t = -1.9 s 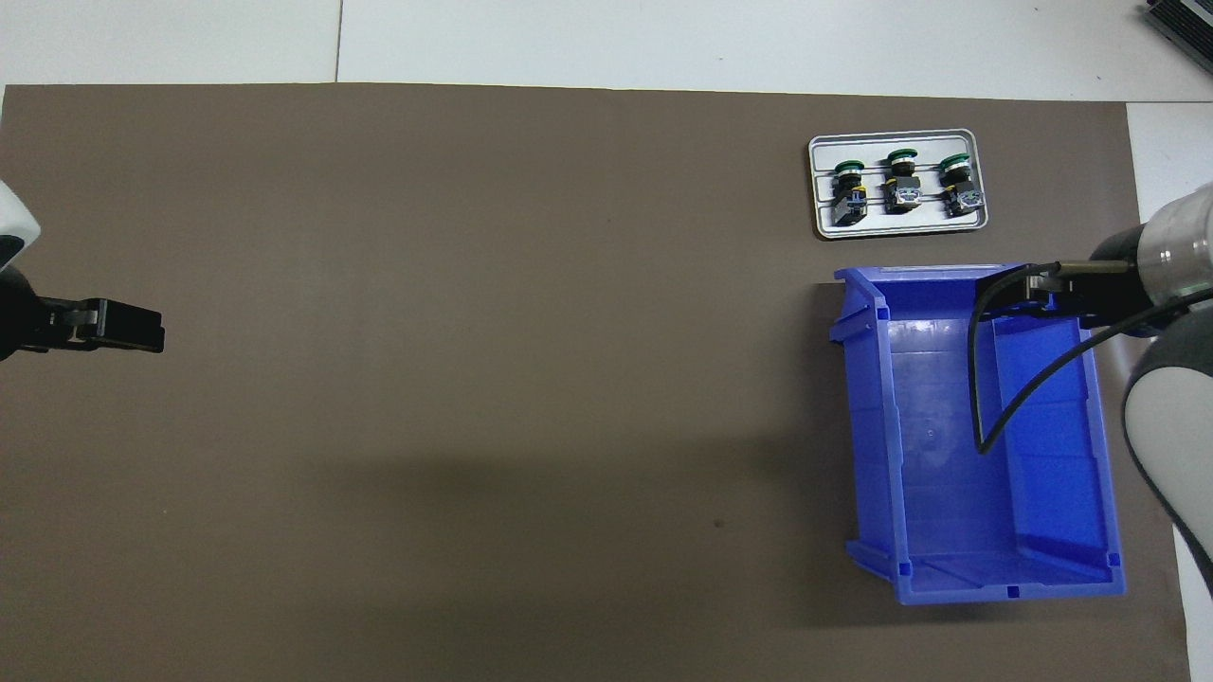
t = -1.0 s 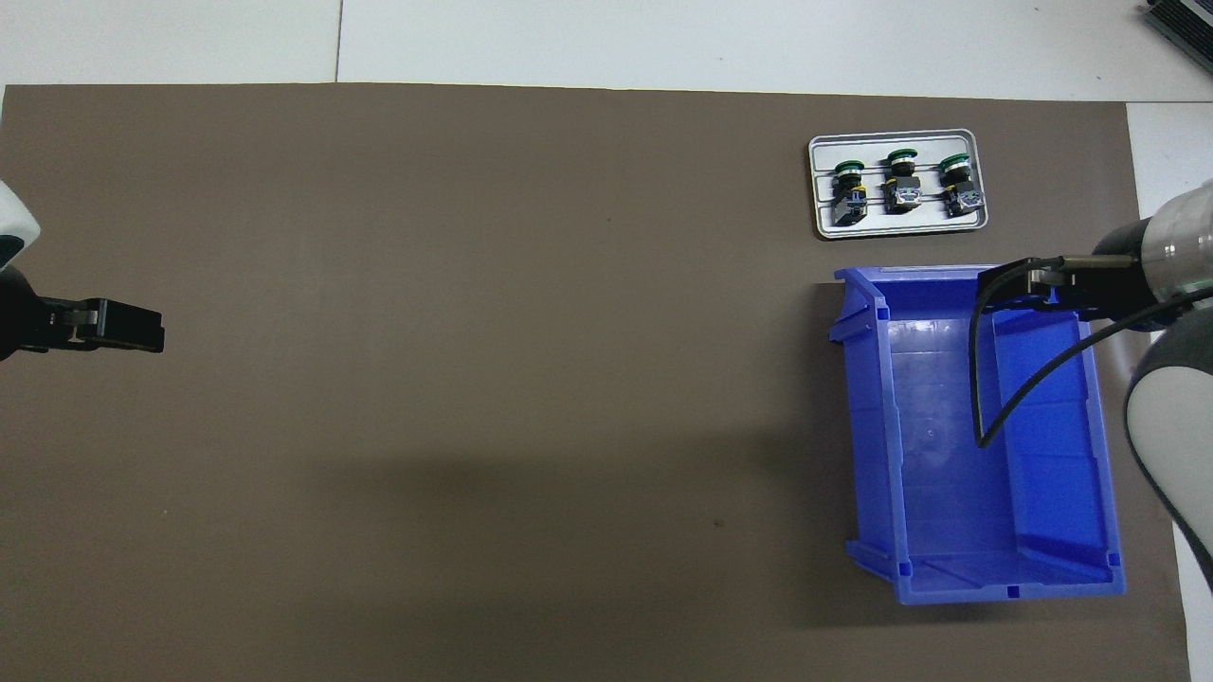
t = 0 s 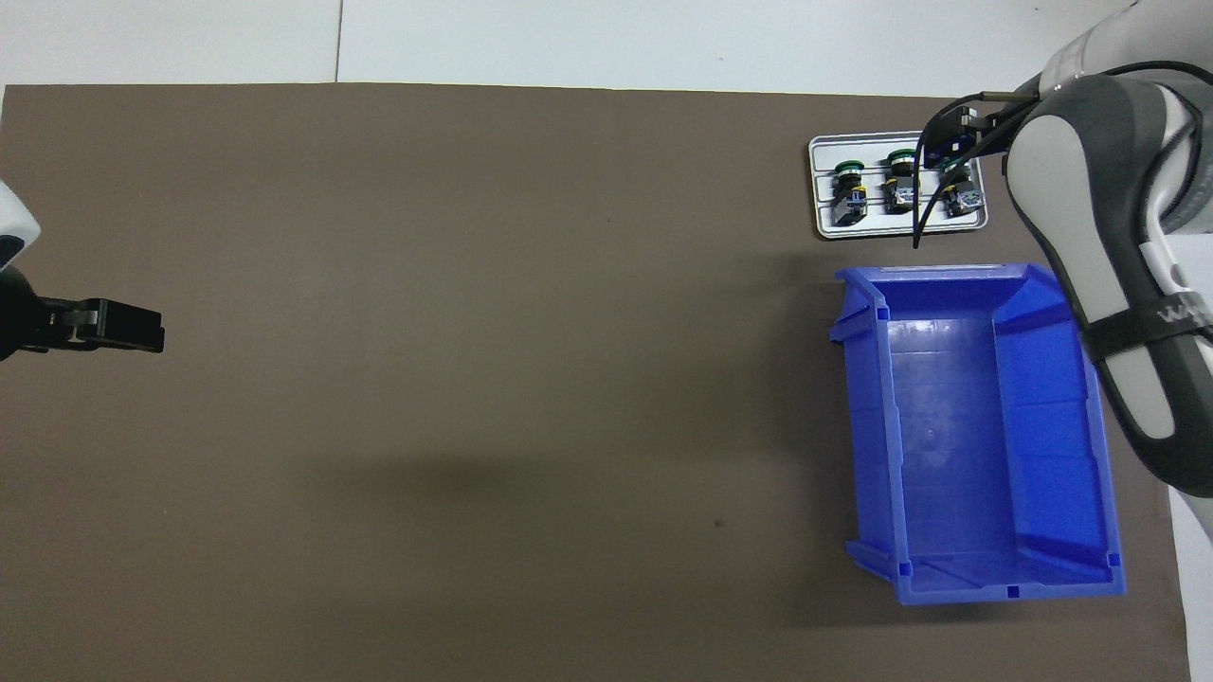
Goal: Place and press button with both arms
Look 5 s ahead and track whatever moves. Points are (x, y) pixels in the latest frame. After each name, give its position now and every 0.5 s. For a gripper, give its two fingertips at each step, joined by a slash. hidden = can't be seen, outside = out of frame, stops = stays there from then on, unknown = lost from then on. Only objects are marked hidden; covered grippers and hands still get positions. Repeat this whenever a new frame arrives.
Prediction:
green push button: (902, 180) (902, 180) (902, 180) (902, 180) (902, 180) (902, 179) (903, 172) (866, 170) (729, 195) hidden hidden
robot's right gripper: (1003, 168)/(930, 163) (956, 150)/(896, 149) (933, 158)/(879, 158) (935, 160)/(885, 161) (927, 170)/(880, 171) (914, 176)/(883, 177) (929, 162)/(901, 159) (892, 168)/(864, 154) (755, 203)/(734, 180) (615, 272)/(601, 242) (551, 346)/(543, 316)

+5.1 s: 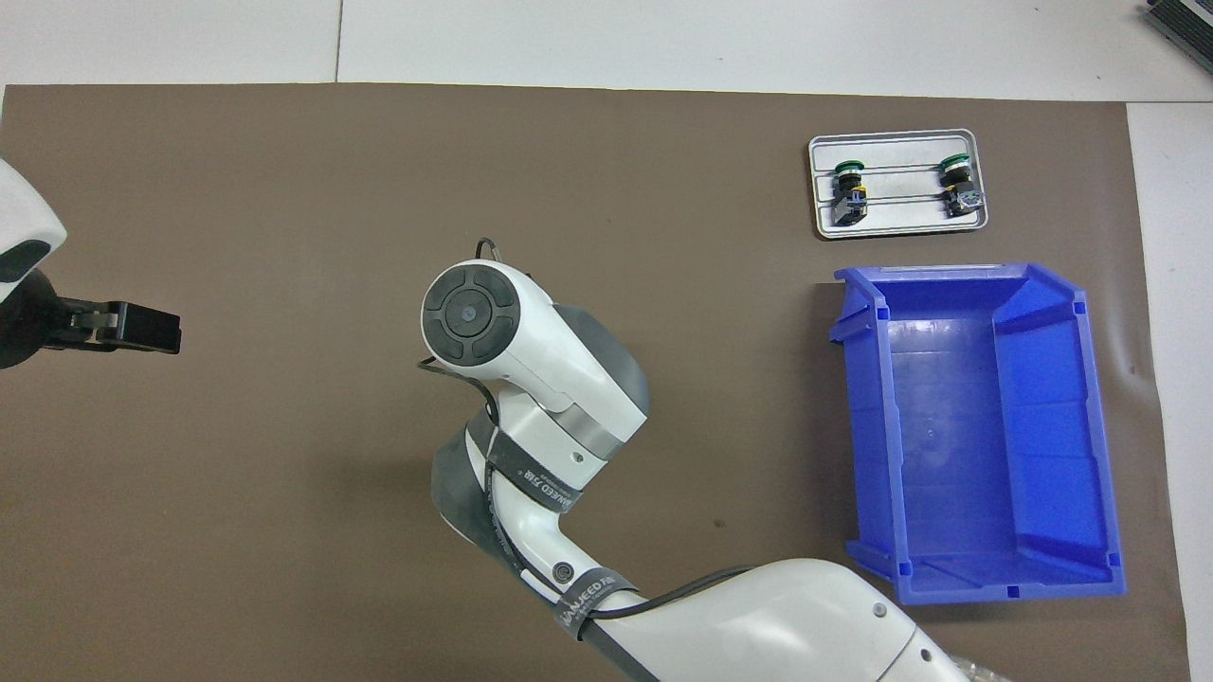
robot's left gripper: (167, 339)/(58, 336) (172, 352)/(72, 322) (169, 374)/(89, 315) (220, 390)/(163, 313) (403, 397)/(370, 323) (474, 400)/(450, 327) (542, 425)/(529, 356) (556, 440)/(546, 374) (559, 436)/(548, 371) (559, 435)/(548, 376) (558, 428)/(548, 381)
robot's right gripper: (550, 355)/(542, 325) (540, 389)/(535, 360) (535, 417)/(528, 377) (561, 392)/(551, 323) (688, 331)/(664, 258) (838, 312)/(782, 243) (1002, 301)/(917, 255) (1056, 302)/(961, 277) (1058, 304)/(960, 297) (1049, 317)/(949, 314) (1052, 329)/(952, 324)

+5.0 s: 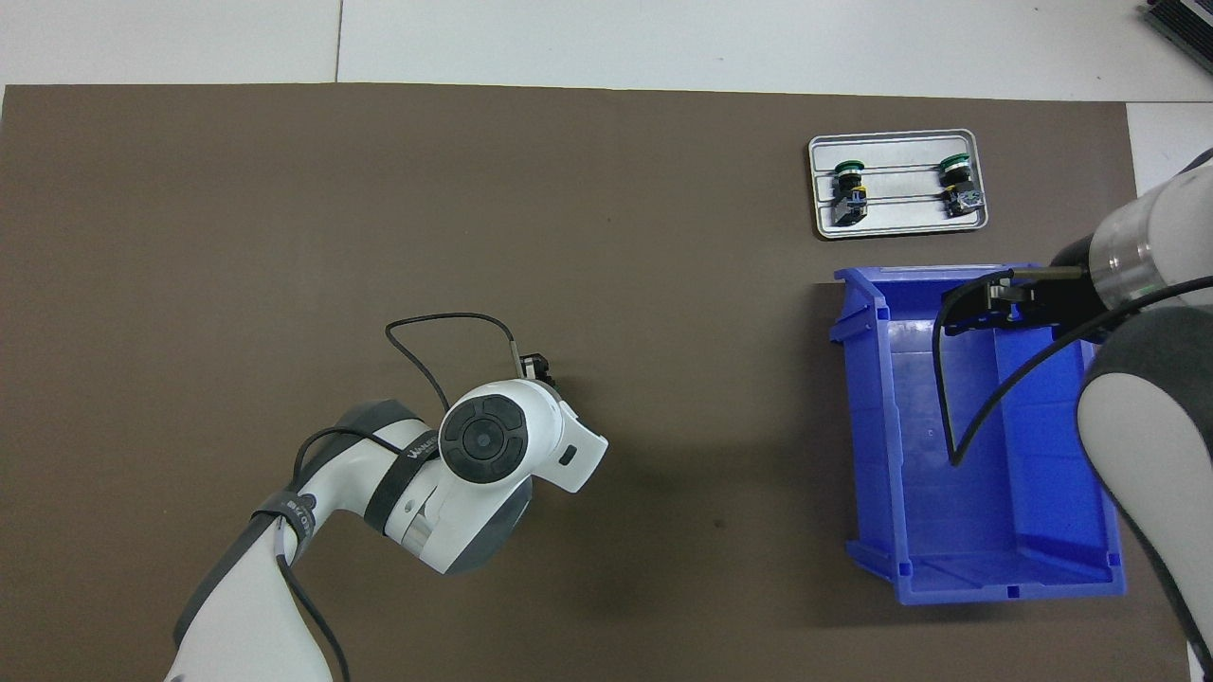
green push button: hidden hidden (521, 356) (508, 310) (512, 301) (512, 303) (513, 301) (512, 298) (501, 296) (492, 294) (492, 273)
robot's left gripper: (557, 427)/(549, 382) (552, 408)/(547, 386) (536, 363)/(527, 342) (520, 311)/(504, 292) (528, 304)/(513, 286) (529, 309)/(513, 292) (531, 304)/(514, 288) (529, 296)/(511, 281) (520, 295)/(502, 280) (505, 294)/(488, 279) (507, 269)/(490, 255)
robot's right gripper: (1051, 329)/(952, 324) (1050, 323)/(951, 314) (1052, 316)/(953, 305) (1052, 316)/(953, 305) (1054, 315)/(955, 304) (1054, 315)/(955, 304) (1053, 316)/(955, 304) (1055, 315)/(957, 304) (1087, 308)/(988, 301) stops

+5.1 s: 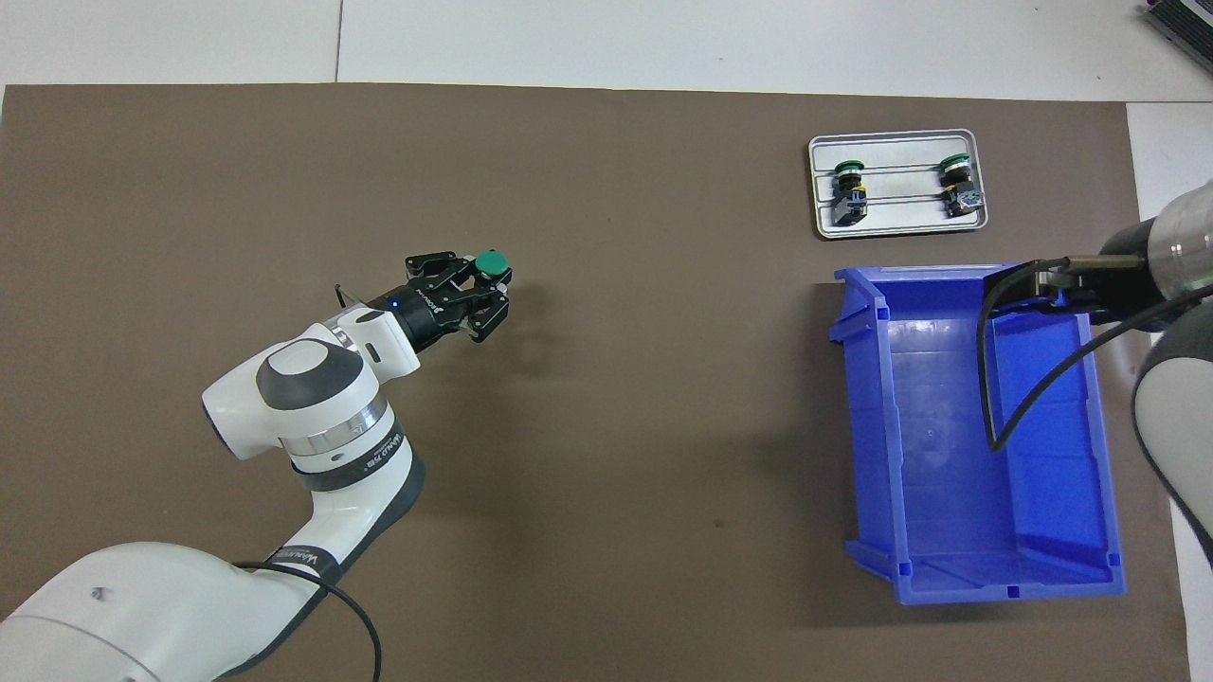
green push button: (493, 267) (504, 315) (516, 362) (525, 401) (525, 415) (525, 430) (525, 445) (525, 460) stops
robot's left gripper: (509, 266)/(493, 252) (541, 319)/(527, 302) (540, 375)/(527, 356) (543, 404)/(531, 384) (543, 416)/(532, 395) (543, 422)/(530, 399) (544, 438)/(521, 396) (550, 456)/(521, 402) (553, 470)/(524, 412) (557, 479)/(527, 419) (558, 486)/(529, 426)

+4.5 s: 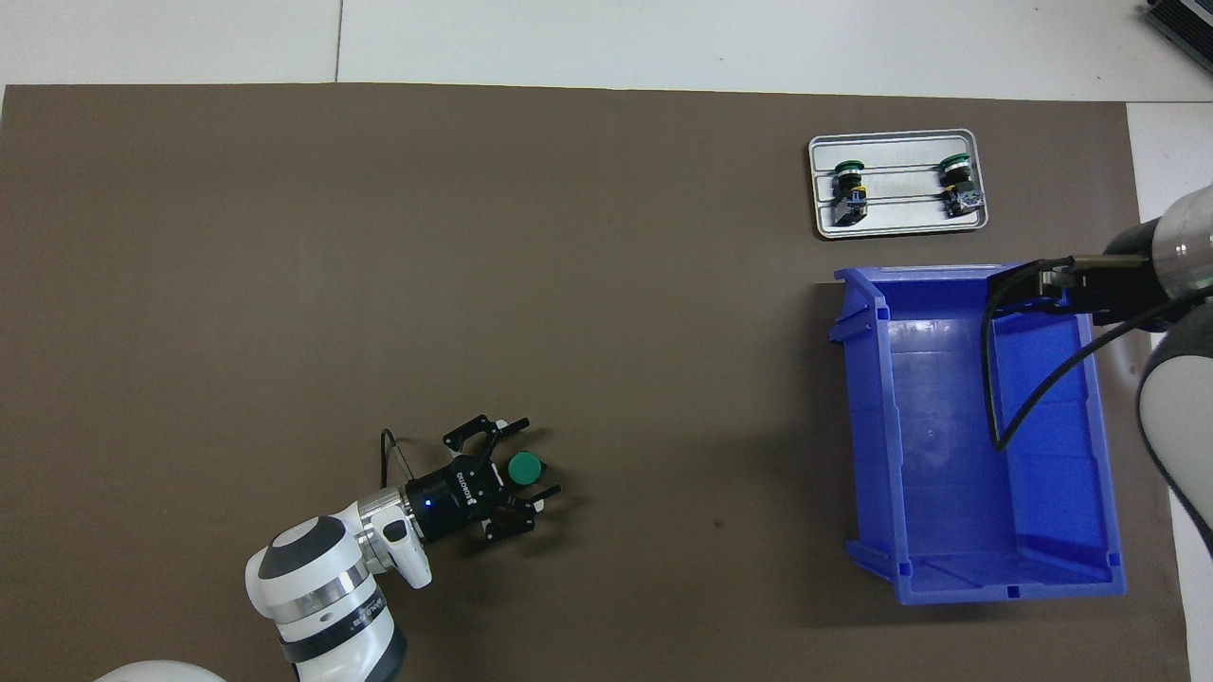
green push button: (525, 468) (525, 468) (525, 468) (525, 468) (525, 468) (525, 468) (525, 468) (525, 468) (525, 466) (517, 453) (508, 439)
robot's left gripper: (557, 479)/(527, 419) (558, 486)/(529, 426) (555, 488)/(526, 428) (551, 488)/(522, 429) (550, 488)/(521, 429) (549, 488)/(520, 429) (548, 488)/(520, 428) (548, 485)/(519, 426) (544, 479)/(513, 421) (521, 459)/(486, 403) (496, 443)/(458, 389)

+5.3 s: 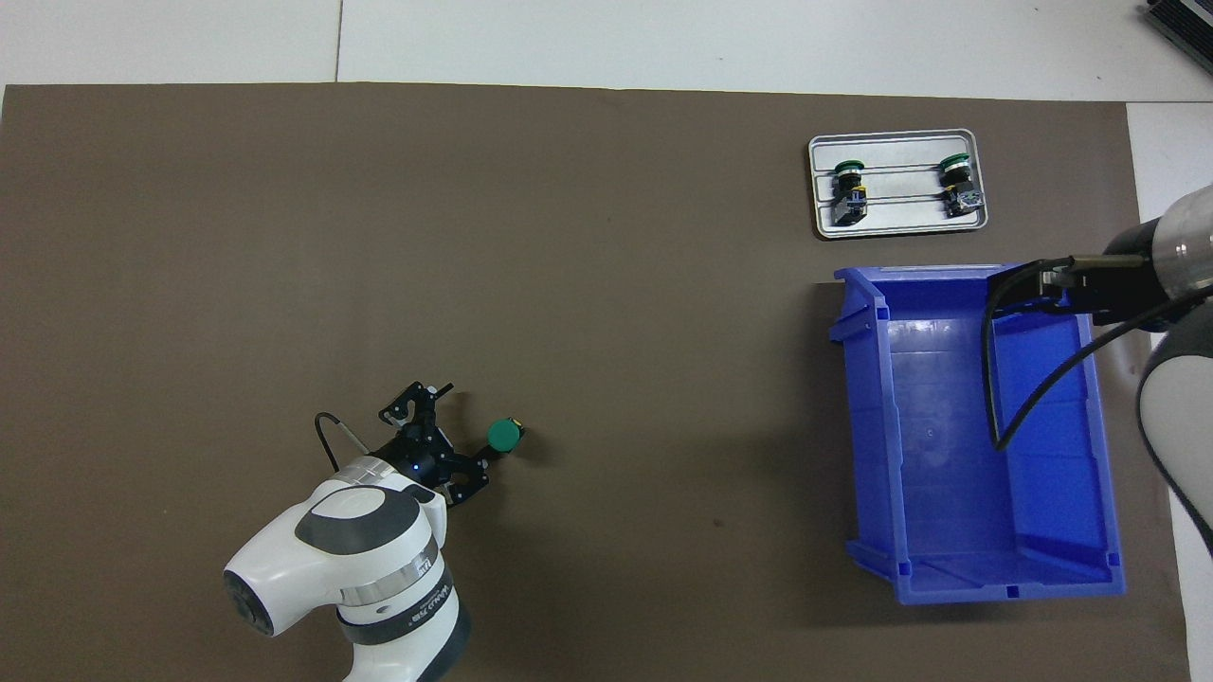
robot's left gripper: (486, 438)/(447, 385) (432, 393)/(388, 343) (354, 336)/(307, 285) (224, 302)/(185, 242) (41, 273)/(24, 204) outside outside outside outside (98, 203)/(26, 132) (217, 198)/(128, 172)

